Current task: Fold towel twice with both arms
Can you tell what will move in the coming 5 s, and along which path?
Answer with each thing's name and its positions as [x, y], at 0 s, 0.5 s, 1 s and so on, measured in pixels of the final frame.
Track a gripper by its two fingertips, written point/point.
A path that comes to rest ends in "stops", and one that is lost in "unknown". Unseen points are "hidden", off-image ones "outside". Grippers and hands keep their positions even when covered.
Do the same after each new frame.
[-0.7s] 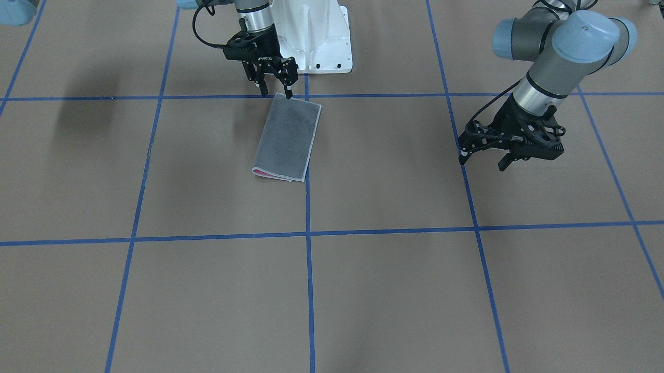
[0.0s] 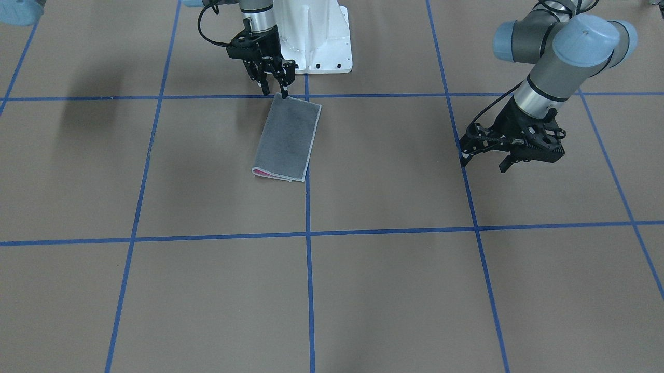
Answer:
grey and pink towel: [287, 139] [287, 139] [287, 139] [287, 139] [287, 140] [287, 141] [285, 146] [284, 155] [282, 163] [284, 174] [287, 183]
robot's right gripper: [286, 97]/[267, 95] [285, 95]/[270, 93] [284, 95]/[271, 93] [282, 95]/[273, 93] [280, 94]/[277, 94] [279, 100]/[279, 100] [277, 113]/[277, 113] [273, 127]/[273, 127] [267, 142]/[267, 142] [269, 155]/[269, 155] [281, 170]/[281, 170]

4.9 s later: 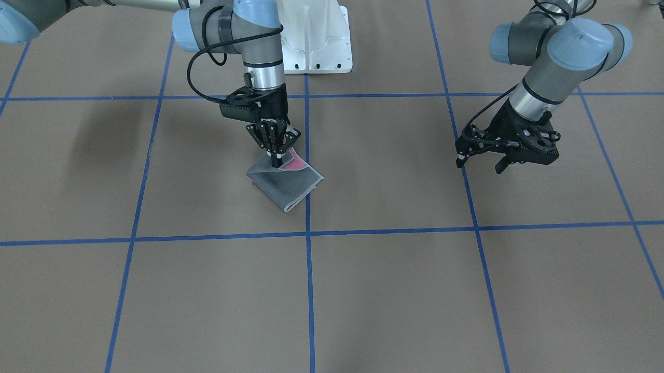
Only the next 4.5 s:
grey and pink towel: [285, 181] [291, 187] [297, 193] stops
robot's left gripper: [495, 172]/[459, 166] [495, 173]/[459, 167] [495, 173]/[459, 168] [496, 174]/[460, 168] [499, 174]/[462, 169] [564, 183]/[523, 177] outside/[662, 166] outside outside outside
robot's right gripper: [278, 166]/[278, 166] [291, 186]/[291, 186] [310, 195]/[310, 195] [333, 198]/[313, 193] [314, 214]/[276, 206] [172, 232]/[124, 231] outside outside outside outside

